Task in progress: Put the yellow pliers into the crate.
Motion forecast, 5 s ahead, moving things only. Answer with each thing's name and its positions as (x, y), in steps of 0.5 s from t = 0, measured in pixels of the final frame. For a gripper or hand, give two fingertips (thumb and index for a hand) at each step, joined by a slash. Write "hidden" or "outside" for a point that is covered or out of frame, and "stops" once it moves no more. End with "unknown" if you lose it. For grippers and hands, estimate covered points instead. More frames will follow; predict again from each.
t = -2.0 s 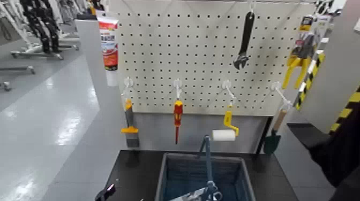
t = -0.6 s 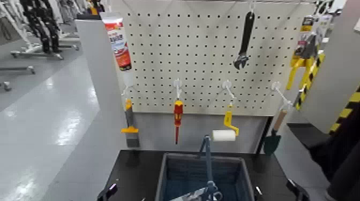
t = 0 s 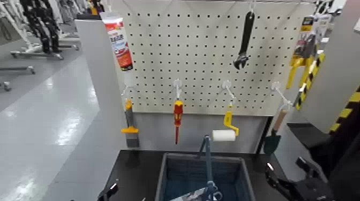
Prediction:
yellow pliers in packaging: (305, 48) (304, 48) (305, 48) (304, 48) (305, 48) (305, 48) (304, 48) (304, 47) (305, 45) (302, 43) (295, 41)
robot's left gripper: (117, 188)/outside (118, 187)/outside (120, 186)/(147, 200) (121, 185)/(148, 200) (122, 184)/(149, 199) (124, 182)/(151, 198) (126, 181)/(153, 197) stops
robot's right gripper: (267, 170)/(299, 163) (280, 146)/(311, 139) (294, 120)/(325, 111) (300, 97)/(328, 87) (303, 79)/(328, 68) (304, 67)/(322, 57) (294, 64)/(303, 54) (286, 58)/(289, 54) (287, 53)/(287, 53) (288, 48)/(288, 48) (285, 41)/(286, 40)

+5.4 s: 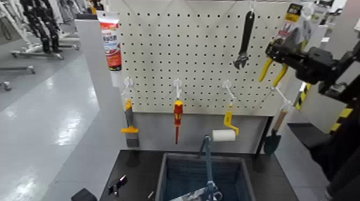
yellow pliers in packaging: (289, 40) (267, 72) (249, 103) (239, 127) (232, 148) (229, 162) (229, 172) (229, 181) stops
human hand: outside outside outside outside outside outside outside outside outside (346, 160)/(348, 166) (331, 150)/(334, 156)
robot's right gripper: (268, 50)/(268, 49) (248, 76)/(249, 75) (232, 109)/(233, 108) (222, 134)/(223, 133) (217, 154)/(218, 154) (216, 167)/(216, 166) (216, 174)/(222, 166) (220, 175)/(231, 162) (228, 163)/(248, 152) (241, 175)/(269, 167) (241, 197)/(272, 188)

